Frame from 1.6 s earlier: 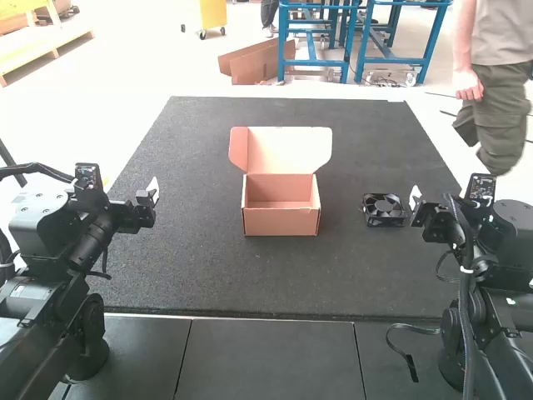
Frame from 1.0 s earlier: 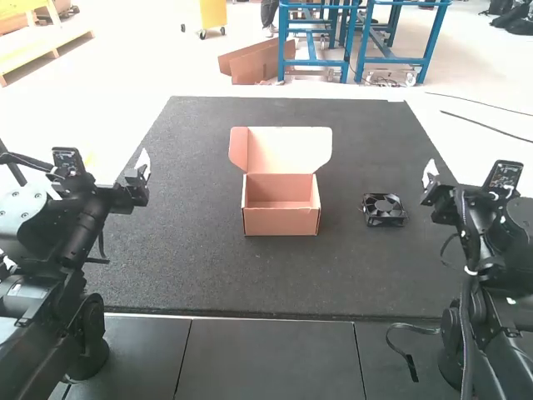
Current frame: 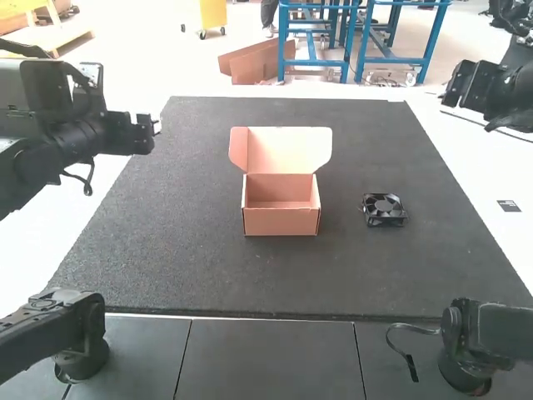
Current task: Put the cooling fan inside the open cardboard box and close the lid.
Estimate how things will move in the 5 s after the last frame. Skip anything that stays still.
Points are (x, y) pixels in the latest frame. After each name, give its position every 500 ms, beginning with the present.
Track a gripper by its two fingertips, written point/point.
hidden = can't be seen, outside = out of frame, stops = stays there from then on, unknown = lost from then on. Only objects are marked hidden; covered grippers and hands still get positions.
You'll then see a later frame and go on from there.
black cooling fan: (384, 210) (384, 210) (384, 210) (384, 210) (384, 210) (384, 210) (385, 210) (387, 208) (392, 183) (371, 156) (337, 162)
robot's left gripper: (109, 122)/(155, 123) (154, 121)/(196, 126) (184, 126)/(223, 133) (194, 133)/(232, 141) (195, 140)/(233, 148) (194, 144)/(231, 153) (194, 144)/(231, 153) (194, 144)/(232, 153) (186, 144)/(225, 154) (165, 150)/(206, 155) (151, 147)/(192, 150)
robot's right gripper: (443, 99)/(491, 111) (423, 153)/(466, 155) (411, 178)/(448, 178) (404, 194)/(439, 193) (401, 202)/(434, 201) (398, 203)/(431, 203) (399, 211)/(430, 211) (404, 213)/(404, 213) (413, 183)/(413, 183) (392, 161)/(392, 161) (339, 178)/(339, 178)

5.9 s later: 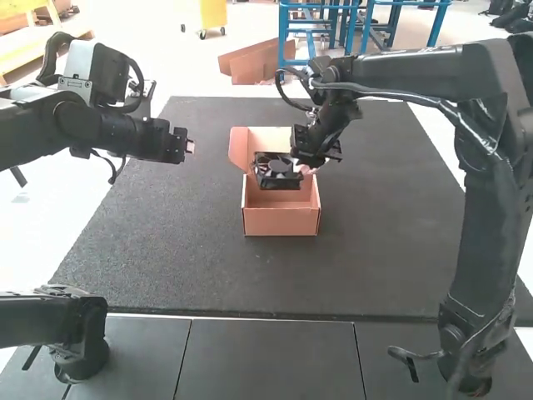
black cooling fan: (277, 171) (277, 185) (277, 200) (279, 210) stops
robot's left gripper: (148, 146)/(190, 148) (148, 146)/(190, 148) (148, 145)/(190, 147) (158, 147)/(198, 149) (171, 145)/(209, 145) (178, 145)/(215, 143) (197, 142)/(232, 141) (202, 141)/(237, 141) stops
robot's right gripper: (298, 172)/(298, 172) (295, 182)/(295, 182) (297, 197)/(297, 197) (272, 162)/(302, 168) (310, 126)/(342, 125) (315, 139)/(345, 135) (310, 145)/(335, 143) (315, 141)/(329, 141) (318, 138)/(327, 138) (320, 131)/(327, 131) (321, 135)/(326, 135)

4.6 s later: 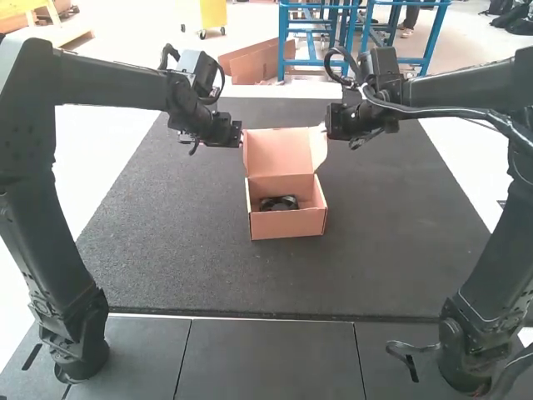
cardboard box with hinged lid: (284, 183) (284, 183) (284, 183) (284, 182) (284, 180) (285, 184) (286, 191) (286, 194) stops
robot's left gripper: (202, 142)/(237, 142) (202, 143)/(237, 143) (202, 143)/(237, 143) (206, 143)/(241, 143) (218, 152)/(253, 154) (214, 163)/(250, 166) (219, 176)/(254, 180) (210, 189)/(246, 194) (203, 170)/(240, 173) (234, 126)/(270, 129) (255, 149)/(291, 157)
robot's right gripper: (320, 131)/(327, 131) (322, 134)/(325, 134) (323, 132)/(323, 132) (307, 142)/(307, 142) (316, 160)/(316, 160) (319, 172)/(319, 172) (319, 189)/(319, 189) (315, 199)/(326, 198) (313, 175)/(346, 173) (339, 159)/(376, 157) (348, 140)/(387, 140)

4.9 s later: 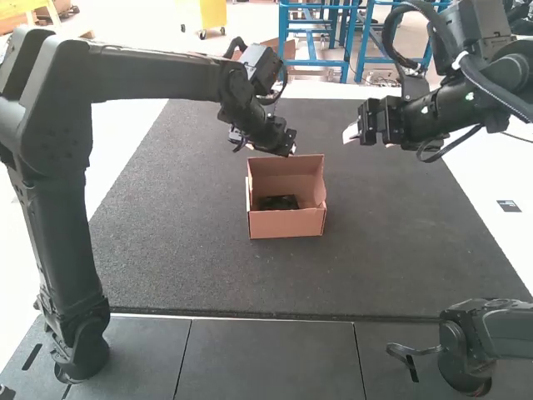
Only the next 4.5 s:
robot's left gripper: (252, 145)/(288, 152) (259, 165)/(294, 174) (258, 186)/(293, 195) (260, 167)/(295, 174) (204, 66)/(245, 63) (160, 81)/(201, 76) (121, 102)/(166, 102) (112, 125)/(159, 129) (114, 147)/(162, 158) (118, 182)/(161, 186)
robot's right gripper: (348, 140)/(387, 140) (349, 141)/(387, 144) (350, 158)/(388, 161) (345, 138)/(382, 140) (344, 106)/(382, 109) (365, 112)/(404, 116) (373, 138)/(412, 138) (398, 141)/(439, 144) (411, 158)/(452, 158) (412, 180)/(453, 182)

